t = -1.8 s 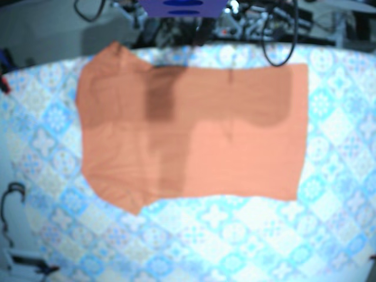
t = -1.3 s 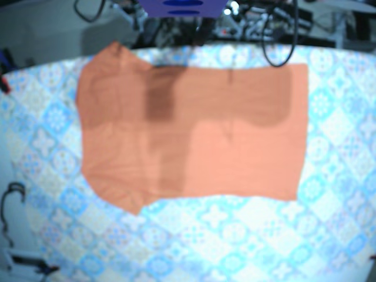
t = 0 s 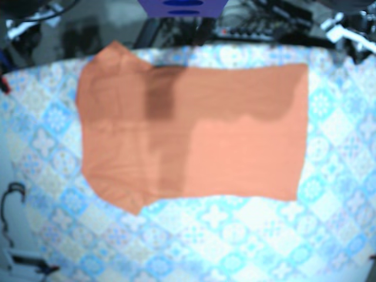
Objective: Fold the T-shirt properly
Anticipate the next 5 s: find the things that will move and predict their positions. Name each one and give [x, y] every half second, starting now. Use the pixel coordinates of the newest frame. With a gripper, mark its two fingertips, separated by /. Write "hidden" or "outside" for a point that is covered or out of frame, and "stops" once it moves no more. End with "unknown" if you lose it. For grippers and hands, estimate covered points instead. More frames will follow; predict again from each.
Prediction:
robot's left gripper: [361, 64]/[355, 55] [361, 82]/[358, 72] [361, 84]/[358, 74] [357, 81]/[354, 71] stops
robot's right gripper: [33, 42]/[26, 54] [73, 80]/[68, 93] [73, 80]/[68, 93] [59, 72]/[53, 85] [67, 59]/[62, 73] [70, 61]/[66, 75] [67, 64]/[63, 78] [77, 61]/[73, 75] [77, 63]/[74, 77] [74, 72]/[70, 85] [73, 70]/[69, 84]

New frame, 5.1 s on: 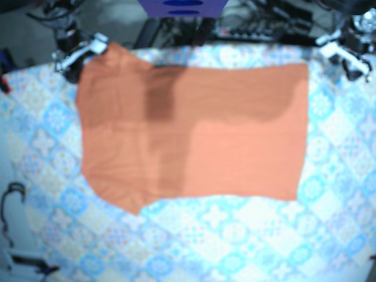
robot's left gripper: [358, 81]/[355, 72] [358, 81]/[355, 72] [358, 81]/[355, 72] [358, 82]/[355, 72] [354, 73]/[352, 63] [342, 75]/[339, 59] [324, 82]/[322, 66] [323, 76]/[320, 60] [319, 79]/[317, 63] [318, 79]/[316, 64] [292, 79]/[290, 63]
robot's right gripper: [73, 68]/[69, 81] [73, 66]/[69, 80] [79, 65]/[75, 79] [84, 67]/[83, 73] [85, 69]/[85, 70] stops

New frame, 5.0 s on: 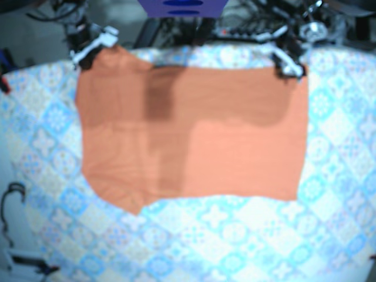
orange T-shirt: [189, 130] [189, 130] [189, 130] [189, 130] [189, 130] [189, 130] [187, 127] [187, 119] [188, 112] [190, 113] [193, 121]
robot's left gripper: [292, 79]/[290, 63] [301, 89]/[299, 73] [301, 87]/[298, 70] [304, 85]/[301, 69] [305, 86]/[303, 76] [304, 81]/[304, 80] [303, 71]/[303, 70] [311, 57]/[311, 56] [310, 46]/[310, 45] [315, 46]/[315, 45] [319, 78]/[319, 77]
robot's right gripper: [83, 68]/[83, 69] [83, 68]/[83, 69] [83, 68]/[83, 69] [83, 68]/[83, 69] [83, 68]/[83, 69] [83, 68]/[83, 69] [84, 59]/[84, 60] [78, 60]/[78, 61] [75, 55]/[75, 55] [77, 60]/[77, 60] [78, 76]/[77, 77]

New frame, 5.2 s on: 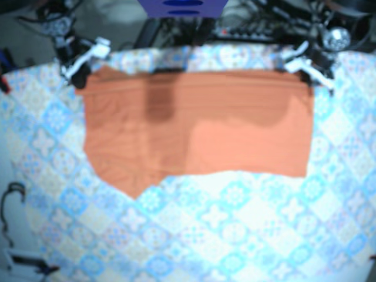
robot's left gripper: [319, 86]/[319, 85] [319, 94]/[319, 93] [320, 98]/[319, 97] [321, 95]/[321, 94] [322, 95]/[321, 94] [324, 99]/[321, 91] [324, 100]/[321, 90] [332, 99]/[328, 89] [339, 93]/[334, 83] [342, 86]/[337, 77] [341, 86]/[336, 76]
robot's right gripper: [77, 87]/[77, 87] [80, 98]/[80, 98] [84, 100]/[84, 101] [84, 97]/[84, 98] [83, 95]/[83, 96] [84, 93]/[83, 99] [84, 90]/[82, 104] [68, 92]/[65, 110] [65, 75]/[61, 92] [75, 66]/[70, 83] [83, 71]/[79, 88]

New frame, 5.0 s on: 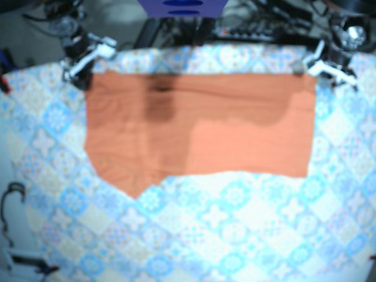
robot's left gripper: [341, 86]/[336, 76] [341, 86]/[336, 76] [342, 86]/[336, 76] [342, 86]/[336, 76] [328, 78]/[323, 68] [327, 73]/[323, 62] [326, 85]/[320, 71] [326, 88]/[321, 74] [324, 84]/[318, 70] [323, 75]/[322, 74] [322, 71]/[322, 70]
robot's right gripper: [83, 71]/[79, 88] [84, 71]/[79, 88] [88, 74]/[86, 83] [87, 79]/[87, 80] [86, 79]/[86, 80] [86, 78]/[86, 79] [86, 78]/[86, 79] [89, 77]/[89, 77] [89, 77]/[89, 77] [89, 77]/[89, 77] [88, 74]/[88, 75]

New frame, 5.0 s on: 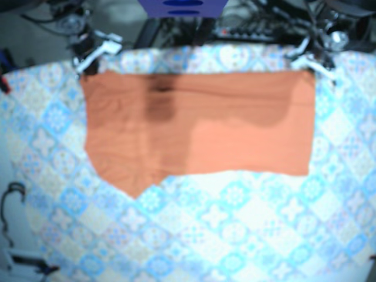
orange T-shirt: [195, 126] [196, 123] [193, 118] [195, 115] [196, 112] [196, 109] stops
robot's left gripper: [322, 71]/[322, 70] [321, 64]/[321, 63] [322, 63]/[322, 62] [323, 56]/[323, 55] [323, 52]/[323, 51] [323, 47]/[323, 46] [323, 48]/[323, 47] [325, 52]/[320, 40] [339, 67]/[333, 53] outside outside
robot's right gripper: [88, 74]/[88, 75] [86, 74]/[86, 75] [79, 69]/[79, 70] [80, 69]/[80, 69] [81, 58]/[81, 59] [82, 57]/[81, 57] [82, 56]/[82, 58] [83, 52]/[81, 63] [77, 52]/[75, 63] [1, 96]/outside outside

